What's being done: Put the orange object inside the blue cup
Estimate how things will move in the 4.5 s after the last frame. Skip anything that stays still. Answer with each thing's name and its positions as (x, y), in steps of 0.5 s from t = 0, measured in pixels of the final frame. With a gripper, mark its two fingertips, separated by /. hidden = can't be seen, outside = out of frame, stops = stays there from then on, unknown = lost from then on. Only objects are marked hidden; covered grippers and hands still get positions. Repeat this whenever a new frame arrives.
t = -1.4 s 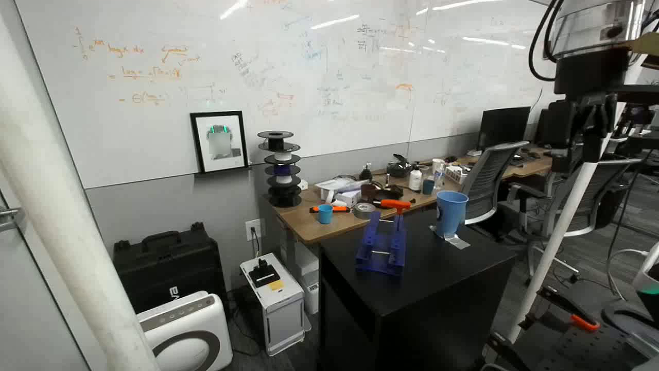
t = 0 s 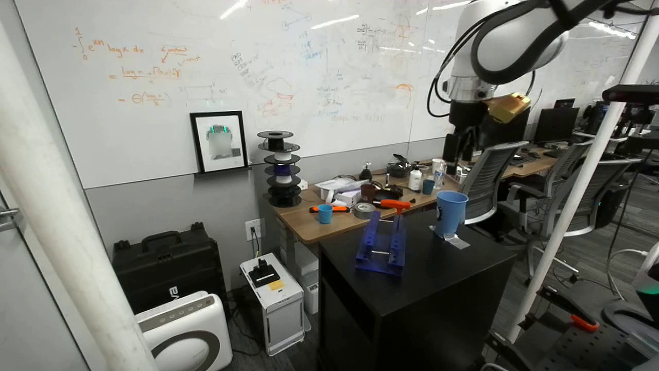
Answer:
orange T-handle hex key: (396, 213) (396, 213) (396, 213) (396, 213) (402, 206) (416, 165) (452, 144) (472, 141) (449, 176) (442, 202)
gripper: (465, 161)/(451, 174) (411, 186)/(400, 198) (398, 203)/(390, 214) (402, 208)/(400, 212) (405, 199)/(404, 202) (420, 160)/(419, 163) (455, 119)/(453, 122) (480, 136)/(476, 139) (454, 171)/(450, 173) (466, 169)/(453, 173)

